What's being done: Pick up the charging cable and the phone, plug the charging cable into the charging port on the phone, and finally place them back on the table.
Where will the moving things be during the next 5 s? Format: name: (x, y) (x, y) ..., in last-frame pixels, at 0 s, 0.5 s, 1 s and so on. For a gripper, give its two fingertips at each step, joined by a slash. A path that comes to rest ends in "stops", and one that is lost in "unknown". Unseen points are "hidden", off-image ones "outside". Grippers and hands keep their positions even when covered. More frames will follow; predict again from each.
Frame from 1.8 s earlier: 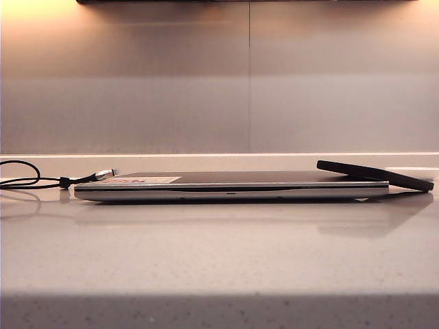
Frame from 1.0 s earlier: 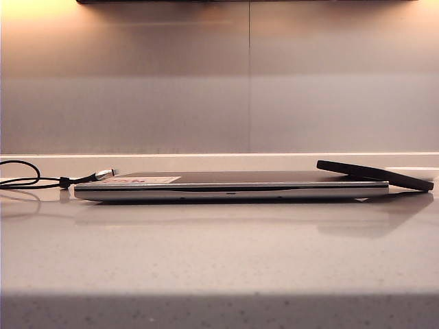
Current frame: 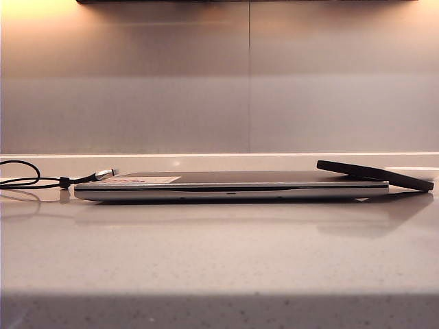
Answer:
black charging cable: (48, 179) (48, 179) (48, 179) (48, 179) (48, 179) (48, 180) (48, 183) (42, 146) (42, 85) (45, 79) (45, 95)
robot's left gripper: outside (31, 45)/(35, 44) (66, 93)/(69, 93) (64, 125)/(87, 138) (66, 153)/(82, 172) (78, 173)/(90, 190) (85, 184)/(96, 199) (94, 151)/(97, 153) (93, 36)/(97, 35) (103, 73)/(107, 72) (100, 90)/(104, 89)
robot's right gripper: outside outside outside outside outside outside outside outside outside (425, 29)/(426, 30) (406, 76)/outside

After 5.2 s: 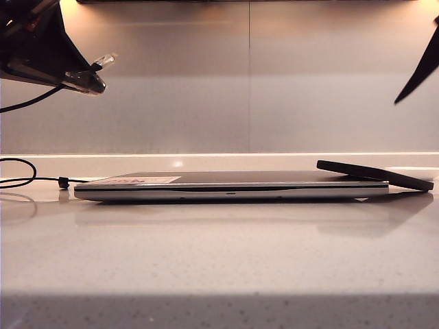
black charging cable: (45, 95) (45, 95) (46, 93) (47, 90) (47, 90) (47, 90) (47, 90) (47, 90) (47, 91) (51, 94) (55, 98)
black phone: (375, 175) (375, 175) (370, 174) (361, 173) (361, 173) (360, 172) (358, 172) (354, 170) (349, 164) (362, 149) (375, 134)
robot's left gripper: (100, 90)/(104, 89) (100, 90)/(104, 89) (101, 88)/(104, 87) (103, 82)/(107, 81) (103, 81)/(107, 80) (103, 82)/(107, 81) (103, 82)/(107, 81) (103, 82)/(107, 81) (103, 82)/(106, 81) (103, 82)/(106, 81) (108, 92)/(112, 91)
robot's right gripper: (401, 104)/outside (379, 146)/(424, 196) (371, 148)/(407, 198) (363, 146)/(392, 192) (364, 150)/(395, 196) (359, 160)/(397, 204) (361, 162)/(398, 204) (373, 174)/(390, 193) (375, 167)/(381, 173) (392, 124)/(398, 127) (376, 92)/(382, 95)

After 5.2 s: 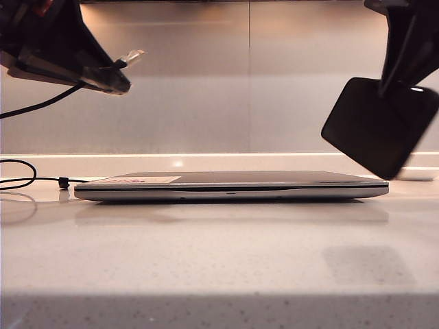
black charging cable: (56, 99) (58, 101) (58, 101) (58, 105) (62, 124) (66, 142) (75, 156) (79, 156) stops
black phone: (381, 127) (432, 152) (434, 163) (410, 147) (316, 95) (239, 59) (221, 76) (210, 86) (207, 86) (204, 86) (201, 89)
robot's left gripper: (125, 89)/(129, 87) (128, 91)/(131, 89) (128, 91)/(131, 89) (128, 91)/(132, 89) (139, 125)/(144, 121) (159, 120)/(163, 113) (179, 136)/(184, 130) (189, 127)/(193, 120) stops
robot's right gripper: (387, 95)/(394, 97) outside outside outside (294, 69)/(298, 72) (232, 60)/(234, 65) (212, 81)/(213, 86) (198, 83)/(200, 88) (200, 87)/(202, 93) (196, 86)/(198, 91) (195, 85)/(197, 91)

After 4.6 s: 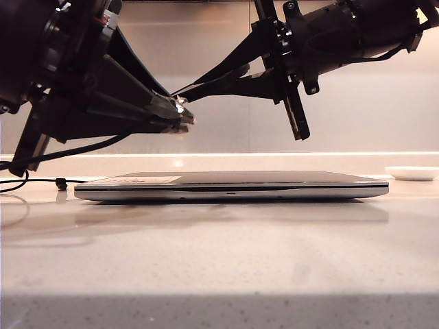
black charging cable: (80, 150) (80, 154) (79, 158) (79, 159) (80, 156) (81, 153) (81, 151) (82, 151) (82, 152) (89, 203) (99, 233)
black phone: (203, 86) (200, 90) (199, 94) (205, 98) (208, 98) (207, 96) (204, 92) (203, 90) (203, 89) (199, 95) (206, 98)
robot's left gripper: (189, 127)/(193, 120) (189, 127)/(193, 120) (188, 133)/(193, 126) (189, 137)/(194, 130) (191, 129)/(196, 122) (191, 126)/(195, 119) (190, 125)/(195, 118) (190, 121)/(195, 114) (192, 125)/(196, 118) (186, 122)/(205, 90) (184, 127)/(209, 86)
robot's right gripper: (196, 86)/(198, 91) (191, 87)/(193, 92) (190, 92)/(192, 97) (193, 104)/(196, 109) (193, 99)/(196, 105) (195, 98)/(197, 103) (194, 92)/(196, 98) (192, 86)/(194, 91) (191, 89)/(193, 94) (189, 93)/(191, 99) (209, 93)/(211, 98)

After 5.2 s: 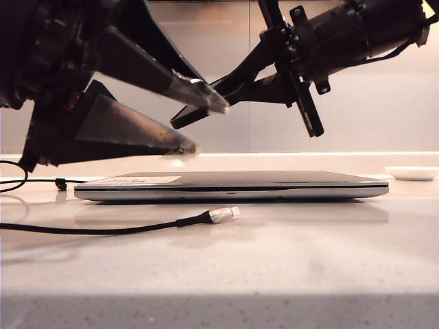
black charging cable: (103, 232) (103, 232) (103, 232) (103, 232) (103, 232) (104, 233) (109, 239) (117, 189) (118, 131) (109, 101) (105, 92)
black phone: (211, 98) (219, 92) (228, 87) (232, 84) (232, 84) (232, 84) (233, 85) (249, 84) (260, 73) (261, 66) (259, 62)
robot's left gripper: (196, 147)/(225, 106) (183, 186)/(210, 168) (161, 177)/(182, 171) (171, 193)/(192, 192) (183, 202)/(205, 203) (194, 217)/(214, 219) (220, 228)/(224, 229) (244, 159)/(249, 155) (257, 102)/(261, 93) (229, 85)/(232, 77) (229, 63)/(231, 55)
robot's right gripper: (212, 93)/(214, 98) (225, 87)/(228, 91) (230, 80)/(232, 85) (230, 80)/(232, 85) (230, 80)/(232, 85) (230, 80)/(233, 85) (230, 80)/(233, 85) (248, 85)/(250, 89) (258, 72)/(260, 77) (257, 69)/(259, 73) (254, 61)/(256, 66)

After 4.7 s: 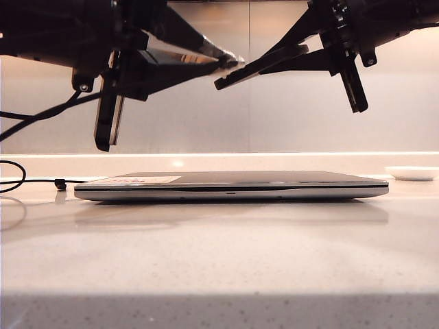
black charging cable: (105, 93) (105, 92) (106, 89) (106, 87) (112, 100) (113, 127) (127, 215) (127, 215) (127, 215) (131, 215) (130, 143)
black phone: (261, 66) (258, 60) (256, 53) (255, 46) (256, 40) (261, 48) (261, 49) (265, 50) (268, 51) (268, 51) (281, 53)
robot's left gripper: (229, 66)/(231, 58) (229, 63)/(231, 55) (229, 63)/(232, 55) (230, 53)/(232, 44) (218, 42)/(219, 35) (213, 48)/(218, 23) (207, 96)/(234, 56) (228, 153)/(262, 147) (244, 182)/(277, 184) (259, 207)/(264, 208) (258, 120)/(262, 116)
robot's right gripper: (257, 66)/(259, 71) (253, 60)/(255, 65) (251, 55)/(252, 60) (249, 46)/(250, 52) (257, 44)/(258, 49) (258, 50)/(259, 55) (258, 49)/(260, 54) (264, 44)/(266, 49) (264, 46)/(266, 51) (264, 46)/(266, 51) (276, 52)/(278, 57)

